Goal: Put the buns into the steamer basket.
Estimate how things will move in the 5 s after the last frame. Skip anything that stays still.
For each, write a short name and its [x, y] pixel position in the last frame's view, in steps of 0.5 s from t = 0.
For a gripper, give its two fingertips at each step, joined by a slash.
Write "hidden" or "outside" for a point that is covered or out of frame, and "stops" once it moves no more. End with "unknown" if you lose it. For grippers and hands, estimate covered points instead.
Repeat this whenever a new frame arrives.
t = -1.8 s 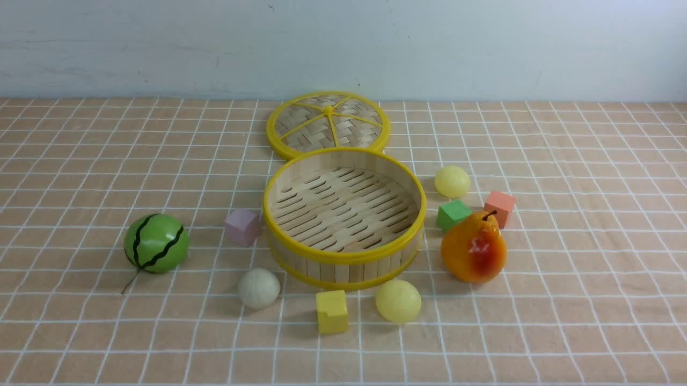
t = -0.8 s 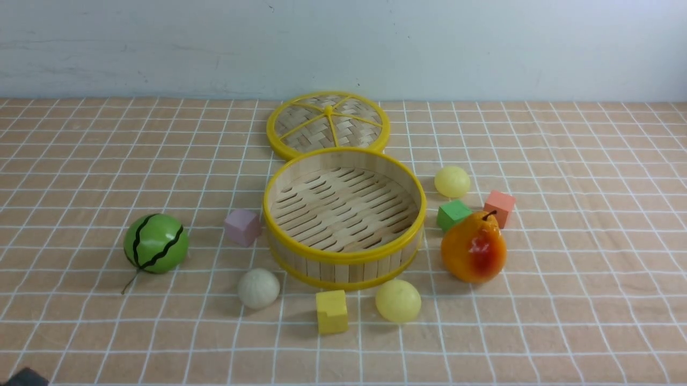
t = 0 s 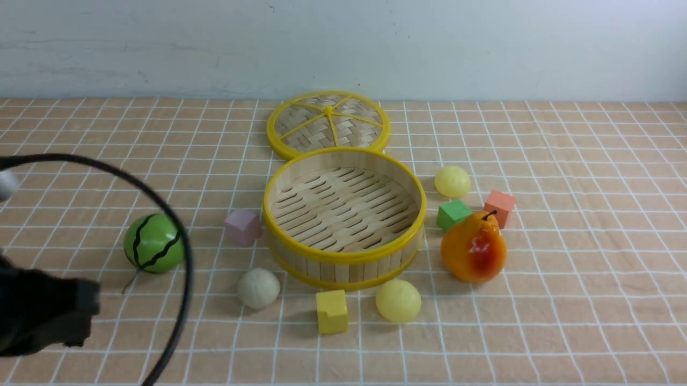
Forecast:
white bun: [259, 288] [259, 288] [259, 288] [259, 289] [297, 200] [303, 213] stops
robot's left gripper: [63, 327]/[63, 327] [249, 297]/[249, 297] [246, 271]/[273, 277] [260, 278]/[266, 280] [294, 190]/[294, 190] [287, 194]/[319, 204] [283, 122]/[286, 122] [153, 317]/[153, 317] [152, 370]/[152, 370] [152, 376]/[152, 376] [152, 376]/[152, 376]
robot's right gripper: outside outside outside outside outside outside outside outside outside [659, 363]/outside [426, 302]/[444, 296]

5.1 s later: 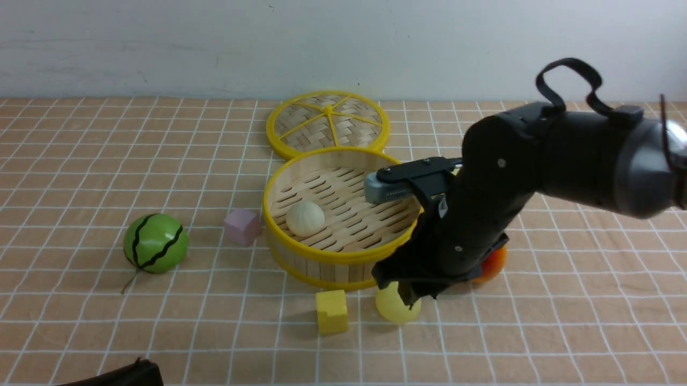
yellow bun: [398, 301] [398, 302] [398, 291] [371, 207] [383, 226] stops
yellow bun: [452, 181] [452, 181] [452, 181] [452, 181] [452, 181] [452, 181] [451, 181] [451, 181] [451, 180] [411, 186] [371, 193]
robot's right gripper: [408, 298]/[430, 290] [382, 293]/[409, 283] [390, 296]/[398, 293] [373, 193]/[376, 192] [372, 214]/[397, 209] [448, 158]/[482, 155] [447, 166]/[471, 167] [443, 176]/[464, 176] [451, 173]/[452, 173] [434, 132]/[435, 132] [358, 172]/[363, 170]

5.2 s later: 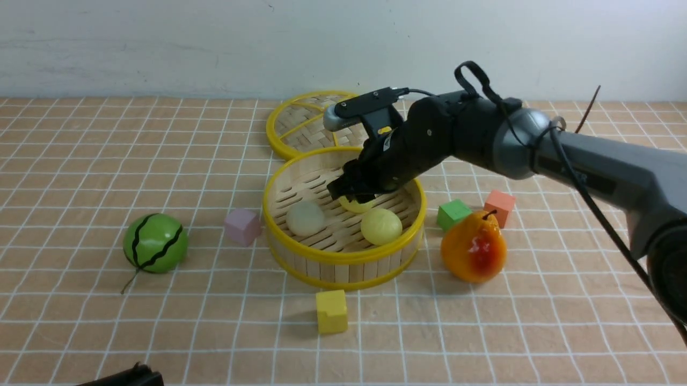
robot's left gripper: [149, 381]/outside [149, 381]/outside [149, 382]/outside [148, 382]/outside [148, 382]/outside [147, 381]/outside [146, 377]/[158, 385] [8, 379]/[13, 379] outside stops
robot's right gripper: [348, 189]/[366, 181] [452, 181]/[480, 171] [587, 216]/[587, 216] outside outside outside stops

